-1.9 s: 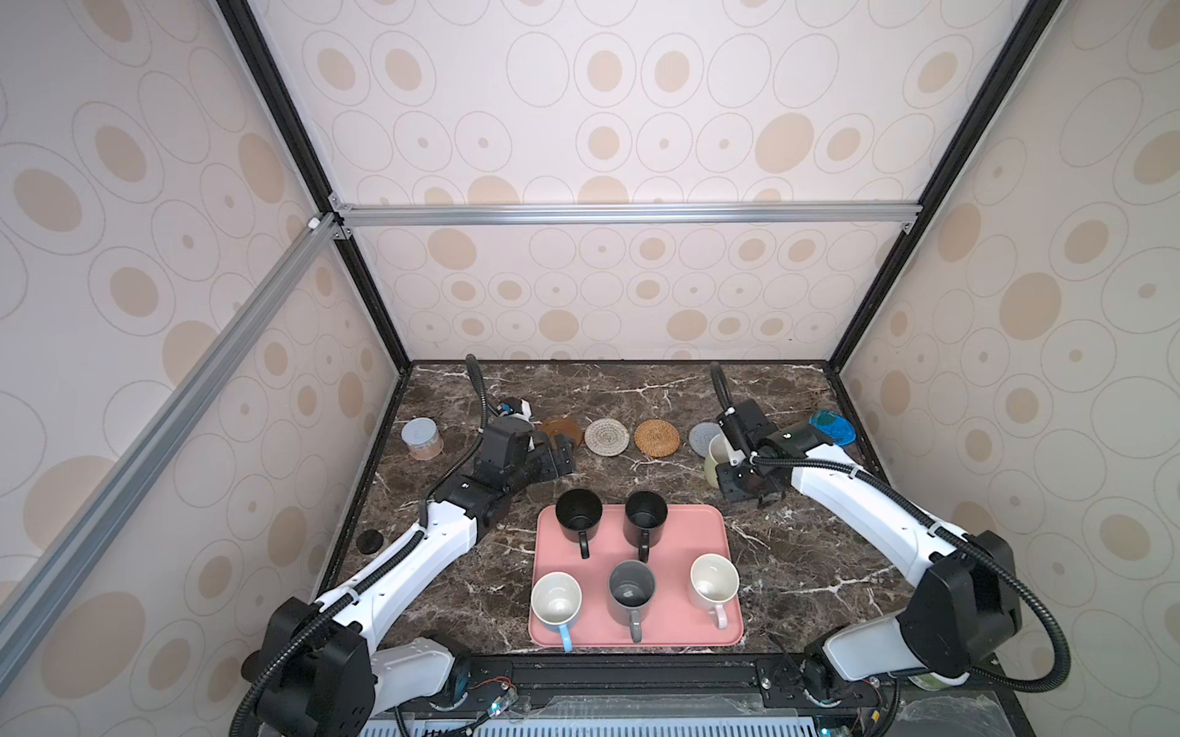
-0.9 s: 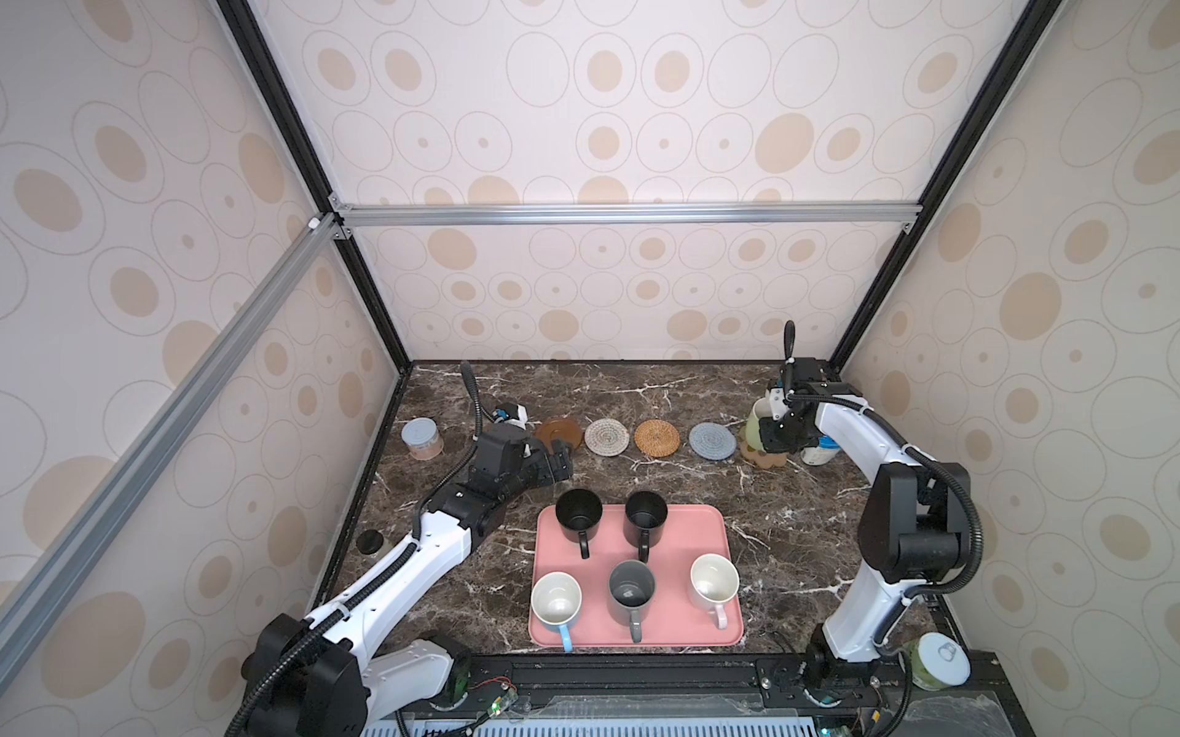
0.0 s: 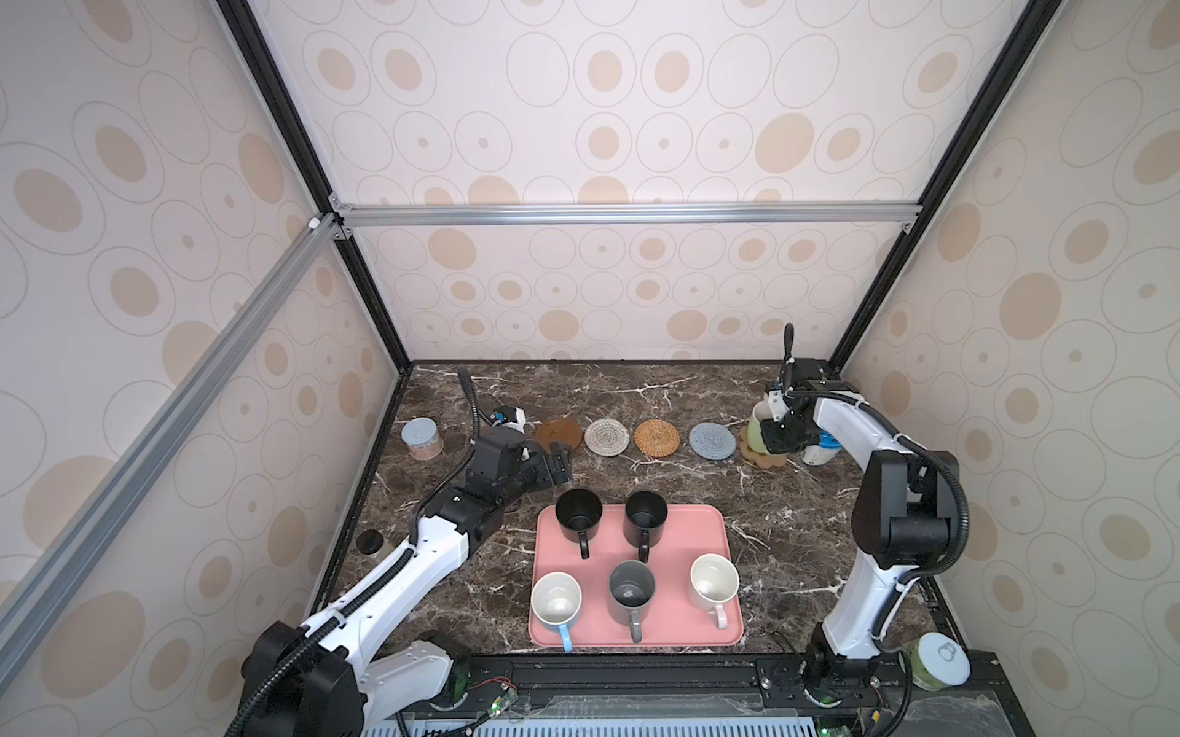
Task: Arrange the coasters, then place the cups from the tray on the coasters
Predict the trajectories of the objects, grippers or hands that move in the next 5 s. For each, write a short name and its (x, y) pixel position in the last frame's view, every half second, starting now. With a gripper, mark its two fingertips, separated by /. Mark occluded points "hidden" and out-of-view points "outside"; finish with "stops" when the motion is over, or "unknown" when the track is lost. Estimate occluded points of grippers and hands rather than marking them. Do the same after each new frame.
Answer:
robot's right gripper: (774, 445)/(779, 444) (778, 444)/(783, 444) (778, 446)/(784, 445) (774, 446)/(789, 444) (783, 430)/(803, 429) (764, 430)/(786, 430) (715, 479)/(736, 477) (674, 513)/(696, 508) (643, 537)/(669, 530) (630, 546)/(660, 538) (635, 546)/(666, 538)

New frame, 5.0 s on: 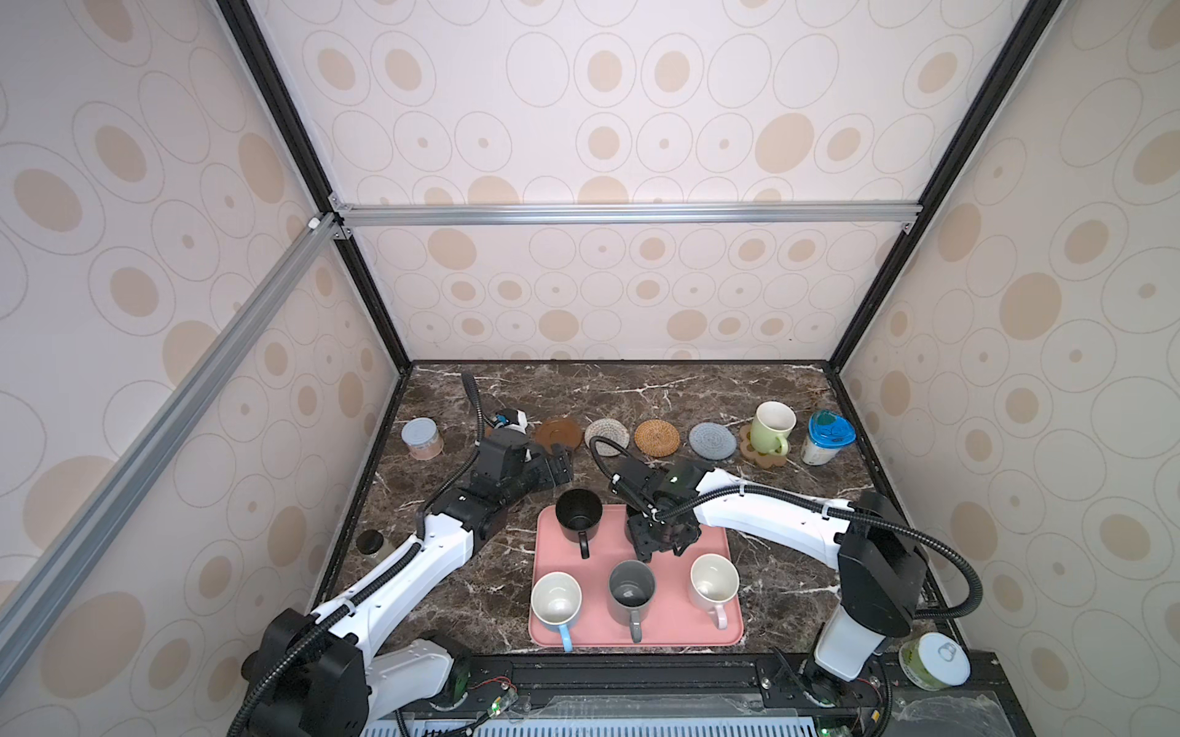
black mug: (645, 518) (647, 518) (649, 517) (651, 516) (653, 511) (655, 505) (665, 494) (691, 465) (707, 443) (712, 428) (714, 418)
robot's right gripper: (635, 546)/(666, 538) (644, 543)/(674, 534) (645, 546)/(669, 539) (655, 549)/(663, 546) (656, 547)/(663, 544) (659, 538)/(666, 536) (669, 531)/(676, 529) (690, 508)/(697, 507) (707, 479)/(714, 478) (716, 453)/(722, 453) (716, 441)/(722, 441)

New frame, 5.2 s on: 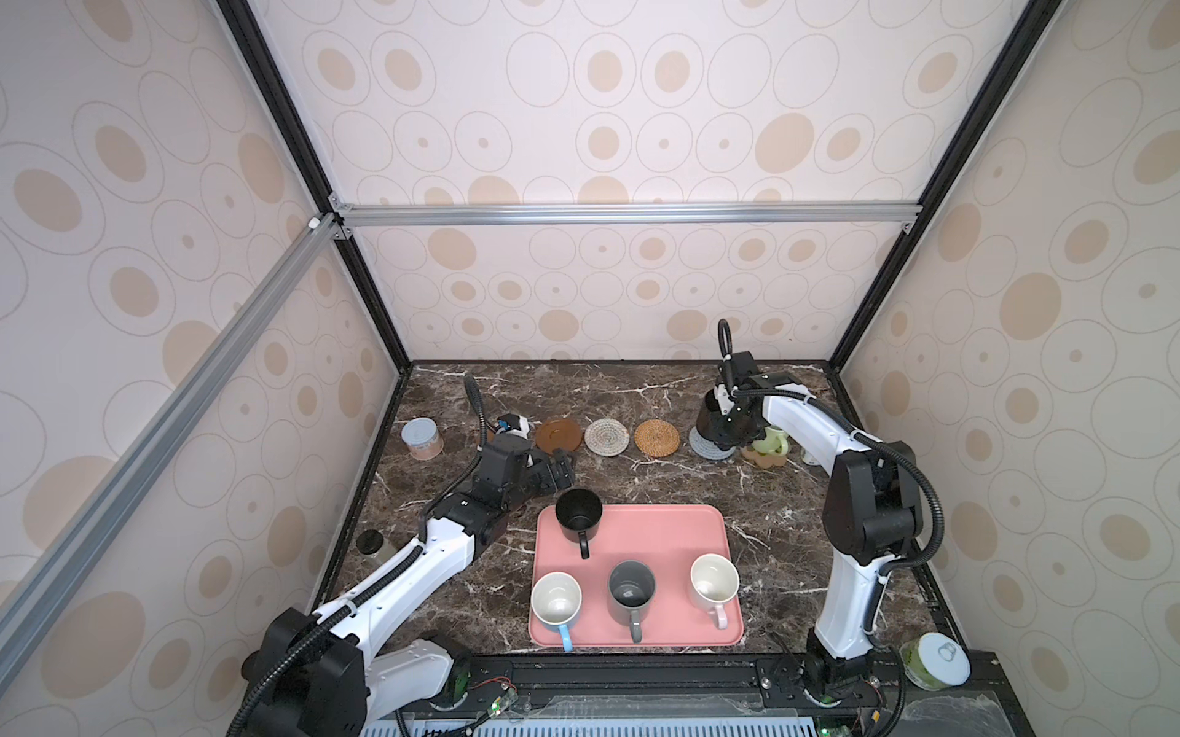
robot's left gripper: (532, 468)/(573, 456) (533, 469)/(575, 457) (534, 469)/(576, 457) (534, 469)/(576, 457) (535, 469)/(576, 457) (534, 469)/(576, 457) (531, 468)/(573, 456) (528, 458)/(572, 448) (543, 443)/(592, 440) (548, 473)/(600, 474) (560, 507)/(614, 511)
robot's right gripper: (720, 439)/(726, 439) (720, 440)/(726, 439) (719, 442)/(725, 441) (718, 444)/(724, 443) (718, 448)/(724, 448) (713, 447)/(729, 446) (720, 441)/(740, 440) (732, 447)/(753, 448) (734, 469)/(755, 471) (730, 474)/(751, 476) (727, 481)/(747, 483)

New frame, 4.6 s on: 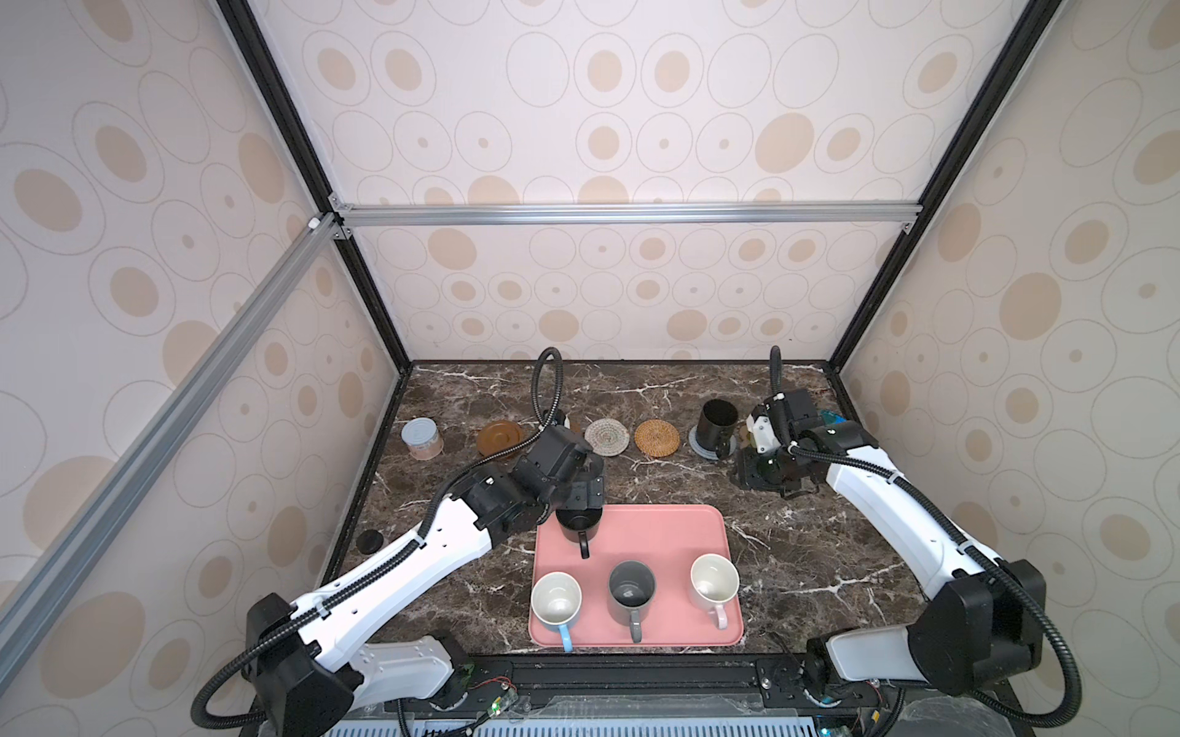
robot's left gripper: (547, 477)/(600, 478) (561, 512)/(615, 516) (565, 540)/(618, 544) (565, 543)/(610, 544) (571, 540)/(602, 539) (573, 542)/(590, 542) (579, 541)/(588, 541) (579, 540)/(587, 540) (579, 538)/(586, 538) (598, 516)/(605, 516) (632, 486)/(639, 487)

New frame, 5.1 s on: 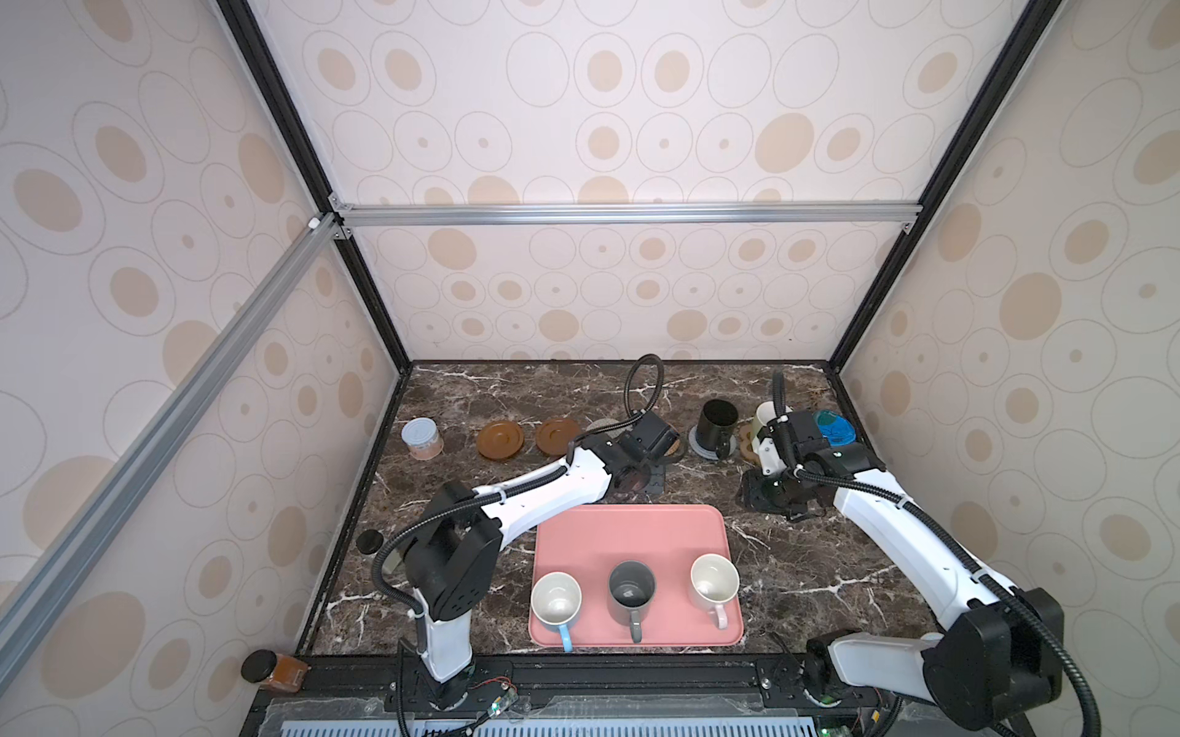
robot's left gripper: (641, 476)/(648, 476) (657, 450)/(664, 450) (663, 440)/(669, 440) (656, 440)/(663, 439) (658, 440)/(665, 440) (659, 441)/(666, 441) (659, 442)/(666, 442) (658, 439)/(670, 438) (661, 441)/(677, 440) stops
robot's right gripper: (735, 498)/(756, 501) (738, 507)/(759, 509) (736, 517)/(756, 520) (735, 519)/(756, 521) (735, 521)/(756, 523) stops

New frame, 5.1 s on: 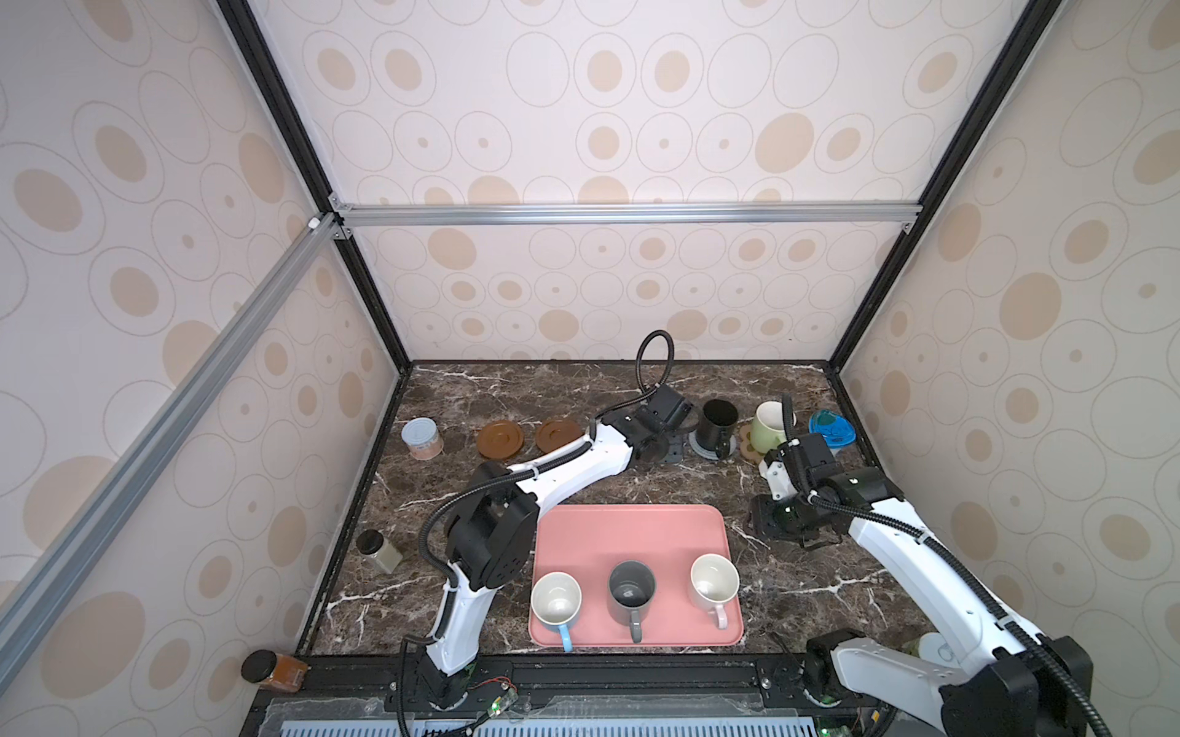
robot's left gripper: (654, 449)/(676, 448) (623, 452)/(648, 451) (578, 479)/(605, 478) (555, 515)/(584, 513) (555, 565)/(586, 564) (550, 606)/(584, 604) (540, 630)/(574, 629) (551, 636)/(581, 635) (557, 632)/(575, 632) (556, 613)/(569, 612) (554, 602)/(567, 602)
robot's right gripper: (742, 524)/(763, 527) (741, 519)/(762, 523) (735, 510)/(756, 516) (730, 494)/(750, 500) (723, 488)/(743, 493) (718, 486)/(737, 491) (717, 485)/(736, 489) (718, 487)/(737, 491) (721, 491)/(740, 495) stops

